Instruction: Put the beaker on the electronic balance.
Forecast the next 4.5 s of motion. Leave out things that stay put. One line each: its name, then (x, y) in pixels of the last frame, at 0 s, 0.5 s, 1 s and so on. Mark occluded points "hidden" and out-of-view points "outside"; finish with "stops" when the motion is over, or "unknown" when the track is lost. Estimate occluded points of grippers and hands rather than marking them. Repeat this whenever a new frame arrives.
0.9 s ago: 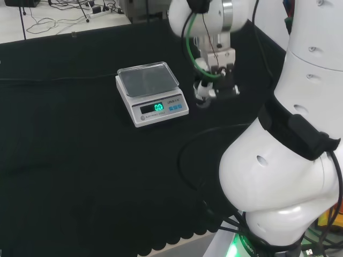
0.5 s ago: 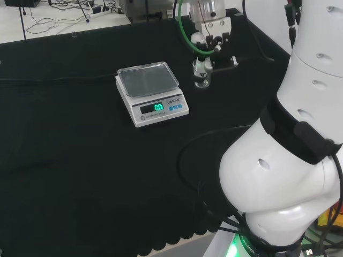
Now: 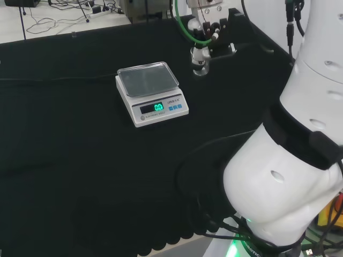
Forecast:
clear glass beaker: (200, 61) (192, 52) (180, 56) (168, 61) (156, 66) (151, 70) (146, 73) (141, 74) stops
robot's hand: (194, 60) (187, 51) (178, 52) (157, 59) (150, 64) (142, 74) (140, 75) (138, 62) (135, 53) (143, 29)

